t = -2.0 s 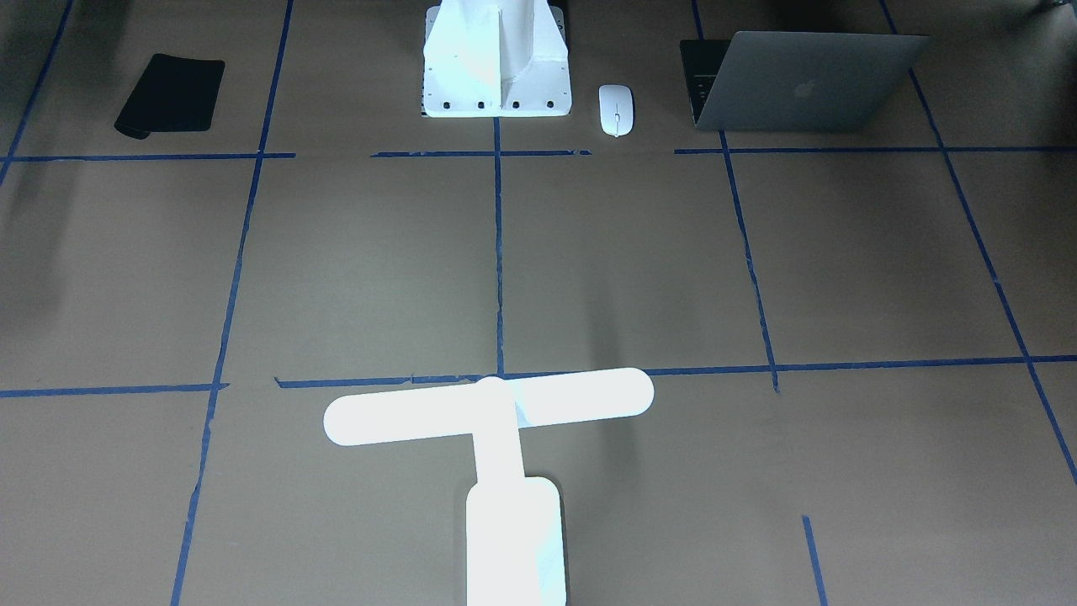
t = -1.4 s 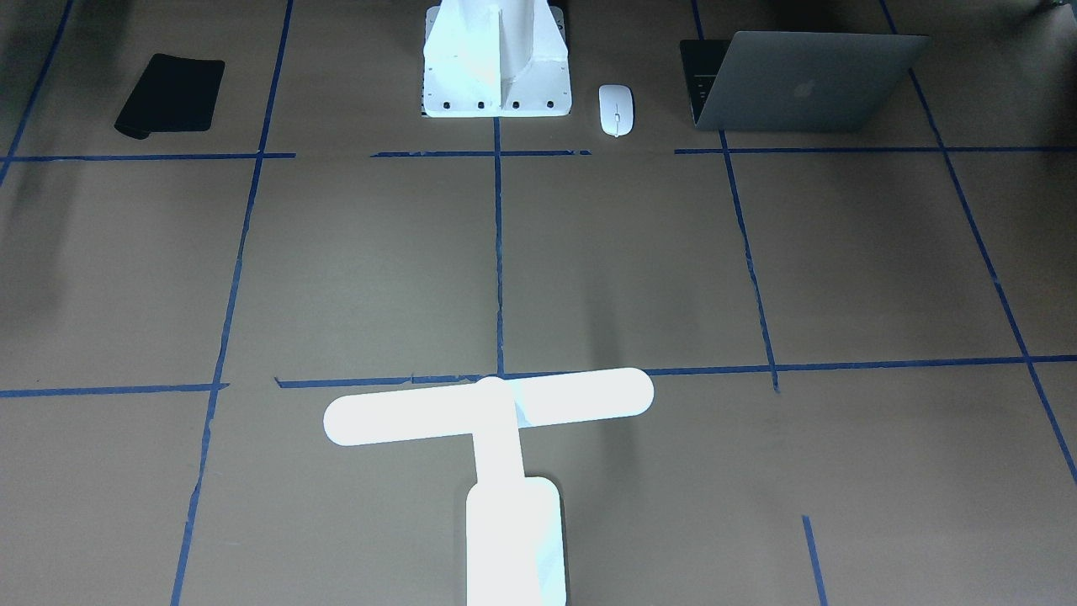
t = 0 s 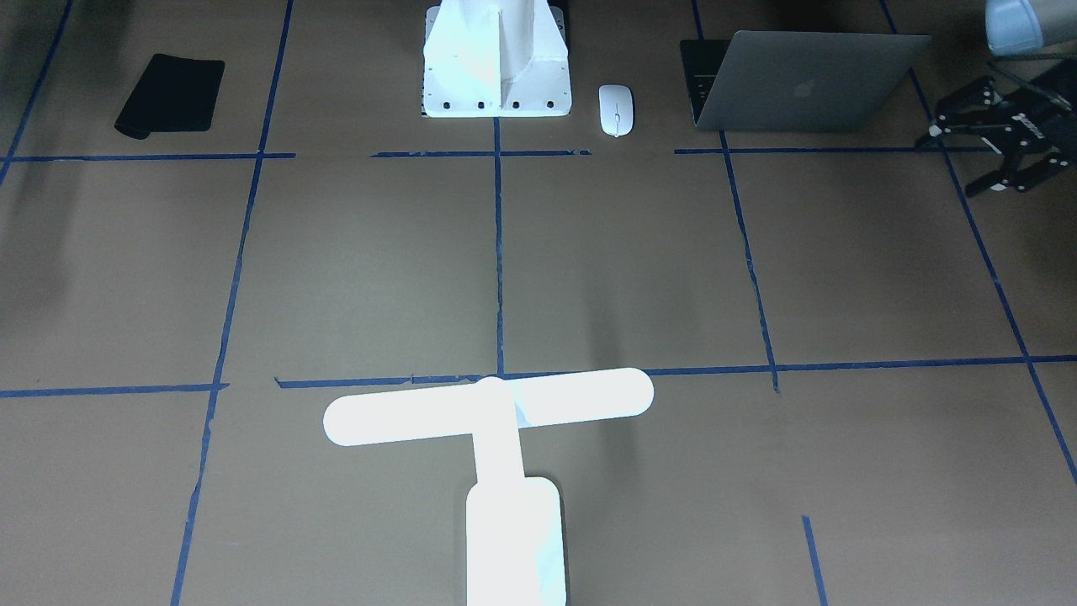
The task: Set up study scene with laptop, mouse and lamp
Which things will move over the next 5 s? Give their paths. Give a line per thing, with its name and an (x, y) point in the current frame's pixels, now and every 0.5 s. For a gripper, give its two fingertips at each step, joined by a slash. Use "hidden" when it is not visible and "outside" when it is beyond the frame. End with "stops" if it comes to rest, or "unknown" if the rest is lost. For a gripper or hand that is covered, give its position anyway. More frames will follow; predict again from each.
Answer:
grey laptop: (796, 82) (796, 82) (796, 82) (796, 82) (796, 82) (796, 83) (797, 87) (798, 107) (798, 130) (794, 158) (774, 212)
robot's left gripper: (955, 189)/(908, 147) (876, 125)/(841, 69) (842, 77)/(822, 20) (828, 77)/(818, 22) (832, 83)/(821, 29) (826, 86)/(818, 47) (818, 81)/(816, 67) (835, 85)/(835, 83) (835, 103)/(835, 100) (815, 137)/(814, 134) (783, 194)/(783, 191)

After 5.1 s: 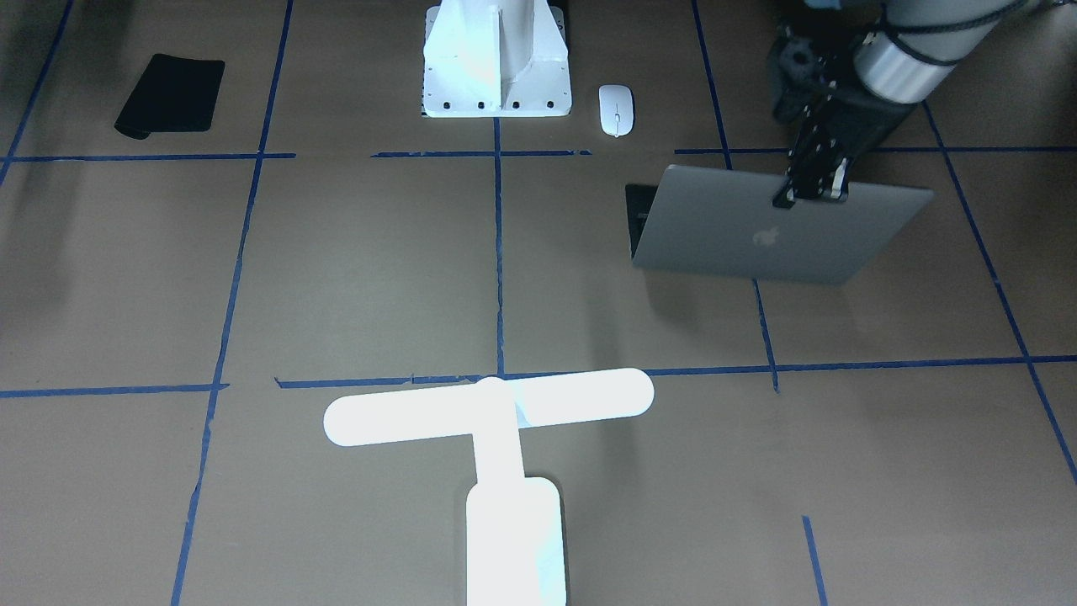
grey laptop: (769, 224) (700, 271) (631, 319) (598, 338) (588, 341) (578, 344) stops
robot's left gripper: (775, 211)/(775, 208) (723, 289)/(722, 286) (636, 328)/(635, 325) (582, 357)/(582, 353) (575, 359)/(574, 350) (602, 358)/(591, 293) (688, 325)/(664, 259) (784, 289)/(733, 236) (930, 251)/(862, 221) (1026, 217)/(957, 199) (1034, 208)/(967, 192)

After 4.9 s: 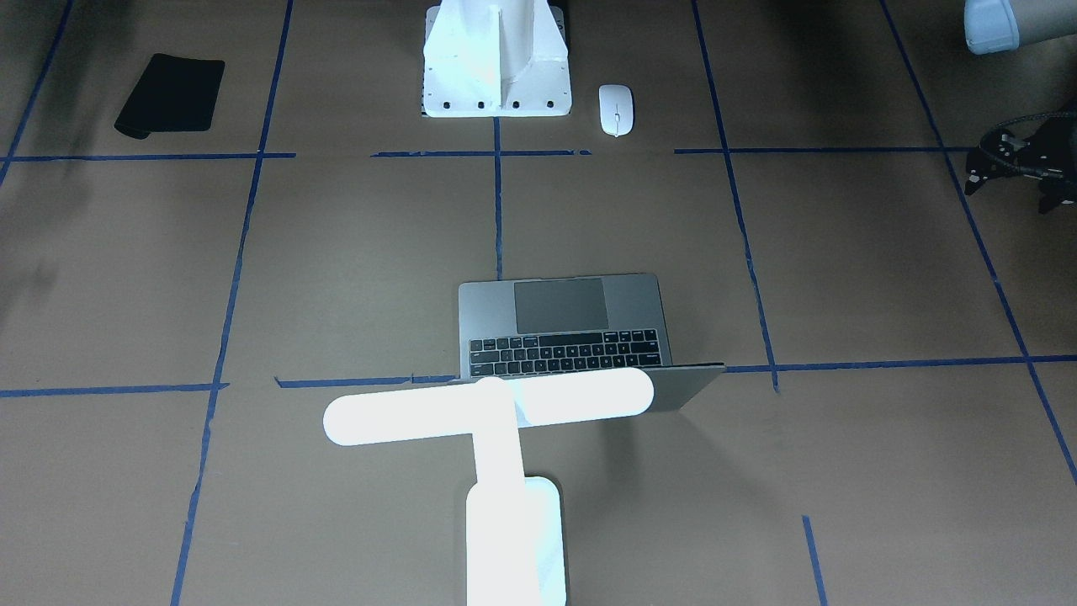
black mouse pad: (173, 94) (173, 94) (173, 94) (173, 94) (173, 94) (173, 94) (174, 95) (176, 99) (178, 102) (197, 128) (224, 160)
robot's left gripper: (1034, 208)/(967, 192) (1034, 208)/(966, 191) (1031, 207)/(964, 189) (1016, 203)/(952, 184) (1016, 202)/(952, 182) stops
robot's right gripper: outside (21, 130)/outside (55, 115)/(6, 121) (91, 120)/(41, 123) (126, 121)/(77, 121) (135, 106)/(87, 108) (150, 108)/(106, 108) (139, 112)/(128, 112) (135, 118)/(134, 118) (152, 142)/(151, 142) (175, 172)/(174, 172)

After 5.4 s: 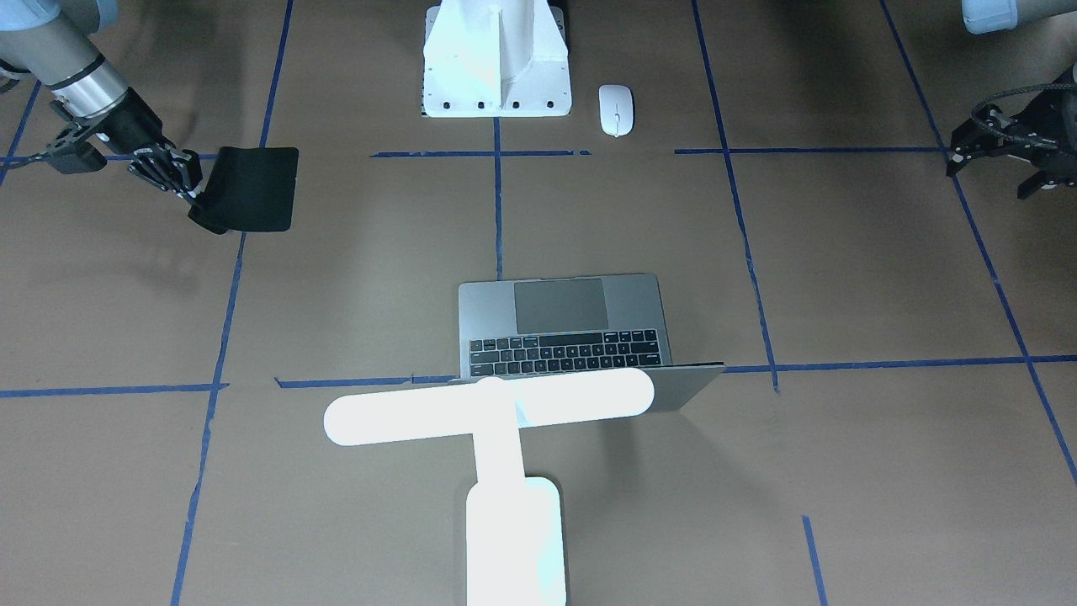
black mouse pad: (249, 189) (298, 253) (339, 309) (366, 347) (382, 360) (392, 357) stops
robot's left gripper: (1013, 194)/(948, 173) (1013, 194)/(947, 173) (1012, 195)/(947, 174) (1012, 194)/(947, 173) (1013, 194)/(947, 173) (1013, 194)/(947, 174) (1009, 198)/(944, 177) (978, 197)/(912, 173) (874, 182)/(813, 156) (797, 155)/(738, 136) (706, 125)/(653, 113)
robot's right gripper: (204, 206)/(203, 206) (238, 255)/(237, 255) (301, 338)/(300, 337) (322, 387)/(321, 386) (341, 384)/(340, 383) (355, 375)/(352, 374) (348, 371)/(308, 364) (277, 352)/(210, 350) (126, 335)/(49, 344) outside outside

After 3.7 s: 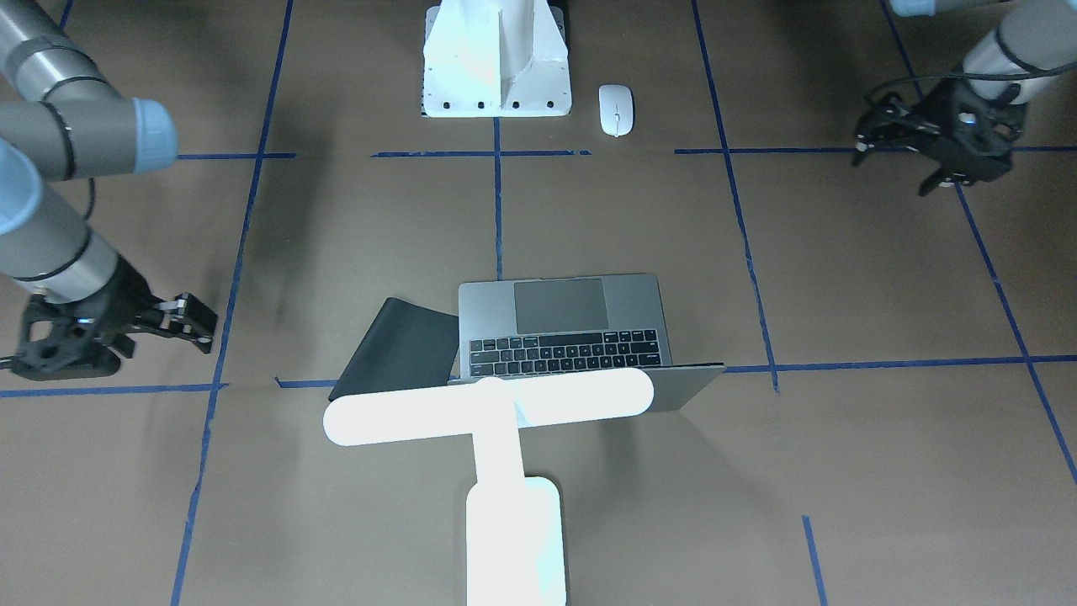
white computer mouse: (616, 109) (616, 109) (616, 109) (616, 109) (616, 109) (616, 109) (616, 112) (617, 115) (610, 122) (563, 147) (517, 172)
robot's left gripper: (920, 191)/(858, 165) (838, 169)/(779, 147) (749, 141)/(693, 126) (676, 106)/(626, 95) (641, 103)/(594, 94) (631, 106)/(584, 99) (636, 110)/(589, 105) (630, 112)/(593, 109) (630, 123)/(598, 119) (620, 132)/(585, 125) (558, 159)/(520, 150)
robot's right gripper: (211, 344)/(139, 347) (35, 315)/outside outside outside outside stops

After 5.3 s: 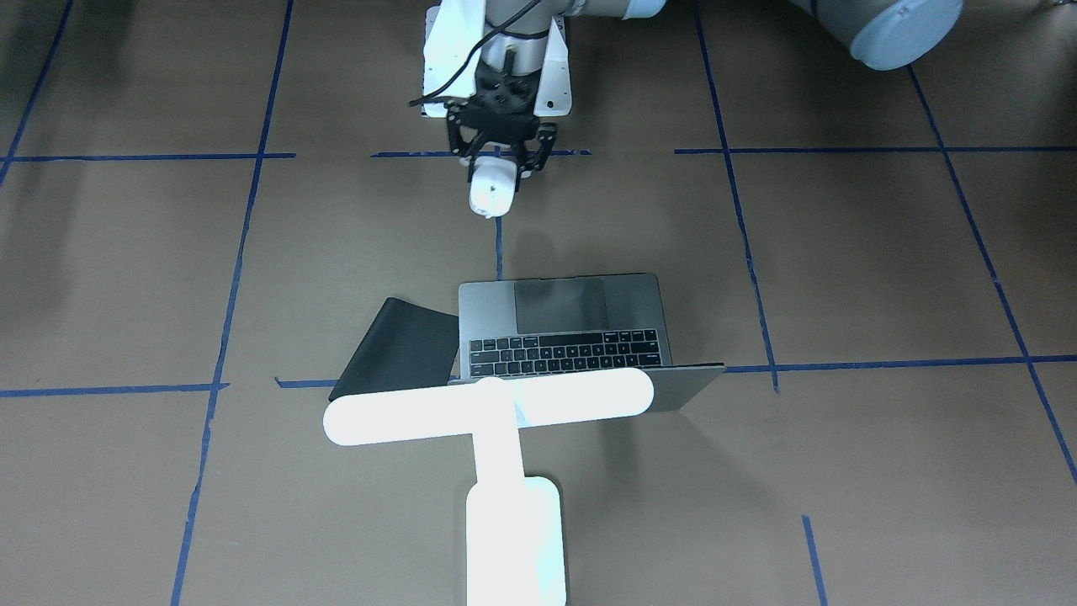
white computer mouse: (491, 185) (453, 246) (415, 308) (388, 350) (389, 344) stops
robot's left gripper: (512, 191)/(472, 183) (423, 271)/(380, 267) (404, 336)/(362, 335) (408, 344)/(368, 343) (407, 333)/(352, 330) (401, 325)/(337, 319) (466, 310)/(402, 300) (587, 277)/(525, 259) (737, 275)/(674, 250) (911, 281)/(845, 251) (1075, 246)/(1003, 225)

